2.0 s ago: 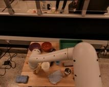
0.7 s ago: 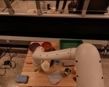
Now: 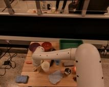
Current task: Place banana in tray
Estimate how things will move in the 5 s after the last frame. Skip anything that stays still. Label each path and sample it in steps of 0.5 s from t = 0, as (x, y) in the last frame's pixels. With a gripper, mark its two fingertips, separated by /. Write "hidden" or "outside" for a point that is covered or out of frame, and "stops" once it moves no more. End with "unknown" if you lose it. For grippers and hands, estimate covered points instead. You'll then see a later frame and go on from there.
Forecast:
yellow banana: (39, 67) (39, 67) (39, 67) (39, 67) (39, 67) (39, 68) (37, 68) (34, 69) hidden hidden (44, 55)
robot's right gripper: (36, 70)/(32, 65) (37, 71)/(31, 64) (37, 72)/(30, 63) (36, 70)/(31, 64) (34, 68)/(33, 67) (34, 67)/(33, 67) (31, 67)/(30, 67) (28, 66)/(28, 66) (28, 64)/(28, 63) (31, 61)/(30, 61) (39, 56)/(38, 56)

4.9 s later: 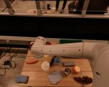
yellow banana: (43, 56) (49, 52) (50, 51) (52, 51) (59, 48) (62, 46) (66, 46) (72, 49) stops
robot's right gripper: (37, 57)/(37, 57) (44, 52)/(43, 51) (45, 51)/(44, 51) (46, 49)/(46, 49) (55, 45)/(55, 44) (57, 43)/(57, 43) (62, 42)/(62, 41) (68, 45)/(68, 44) stops

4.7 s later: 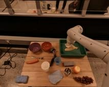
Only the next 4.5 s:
yellow banana: (71, 49) (71, 49) (71, 49) (71, 49) (71, 49) (71, 49) (71, 49) (70, 50) (69, 52) (68, 52)
robot's right gripper: (67, 45)/(67, 44) (68, 45)/(67, 44) (68, 45)/(67, 44) (68, 45)/(67, 44) (68, 45)/(67, 44) (68, 45)/(67, 44) (68, 44)/(67, 44) (68, 47)/(67, 42) (69, 49)/(67, 39) (69, 49)/(67, 39)

